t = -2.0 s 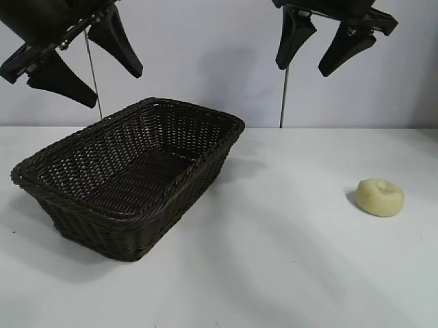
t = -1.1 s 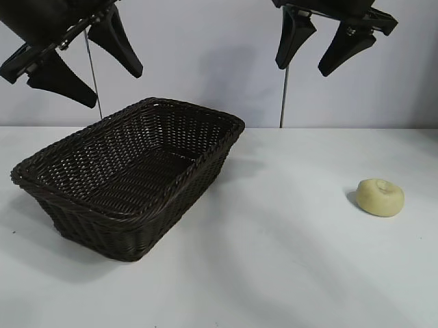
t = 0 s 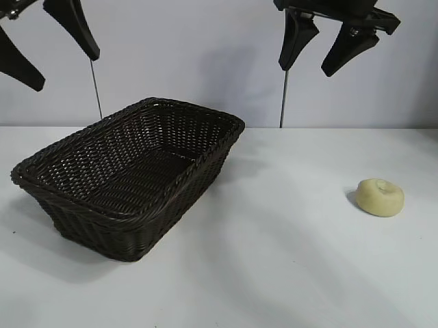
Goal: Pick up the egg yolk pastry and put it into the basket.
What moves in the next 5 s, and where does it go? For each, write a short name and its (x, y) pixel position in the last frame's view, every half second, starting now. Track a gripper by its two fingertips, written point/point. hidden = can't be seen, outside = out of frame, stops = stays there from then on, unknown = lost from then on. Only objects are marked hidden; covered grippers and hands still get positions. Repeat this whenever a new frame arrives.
dark wicker basket: (129, 176) (129, 176) (129, 176) (129, 176) (129, 176) (129, 176) (134, 175) (157, 178) (170, 154) (178, 163) (188, 174)
robot's left gripper: (63, 96)/(102, 76) (25, 157)/(69, 131) (17, 225)/(58, 191) (37, 234)/(74, 199) (50, 261)/(85, 228) (58, 247)/(89, 219) (68, 239)/(80, 228) (78, 225)/(85, 219) (77, 173)/(85, 169) (82, 158)/(89, 155) (115, 158)/(121, 157)

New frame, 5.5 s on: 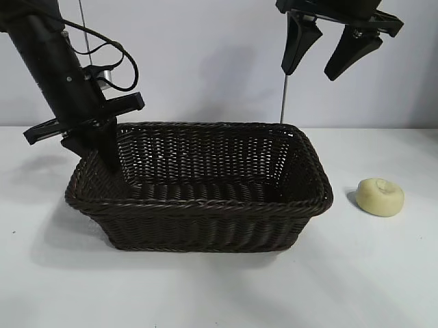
robot's left gripper: (120, 186)/(127, 183) (99, 176)/(132, 168) (78, 92)/(115, 82) (112, 60)/(149, 43) (110, 115)/(147, 101) stops
robot's right gripper: (287, 82)/(316, 86) (287, 82)/(316, 86) (287, 82)/(316, 87) (287, 82)/(316, 87) (287, 82)/(316, 87) (289, 83)/(317, 87) (341, 92)/(371, 93) (365, 112)/(397, 113) (362, 155)/(393, 155) (355, 198)/(385, 199) (371, 205)/(376, 205)

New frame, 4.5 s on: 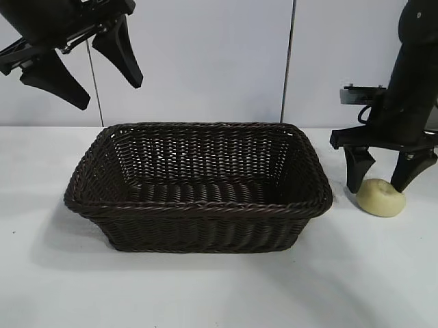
yellow egg yolk pastry: (381, 197) (381, 197) (388, 142) (370, 96) (321, 90) (256, 110) (238, 162) (231, 191) (230, 195) stops
robot's right gripper: (355, 199)/(385, 200) (371, 205)/(376, 205) (382, 151)/(386, 151) (368, 102)/(371, 103) (315, 95)/(318, 96) (242, 101)/(245, 102) (232, 166)/(235, 166) (213, 141)/(242, 145) (259, 102)/(287, 108) (295, 86)/(323, 93) (306, 71)/(335, 77)

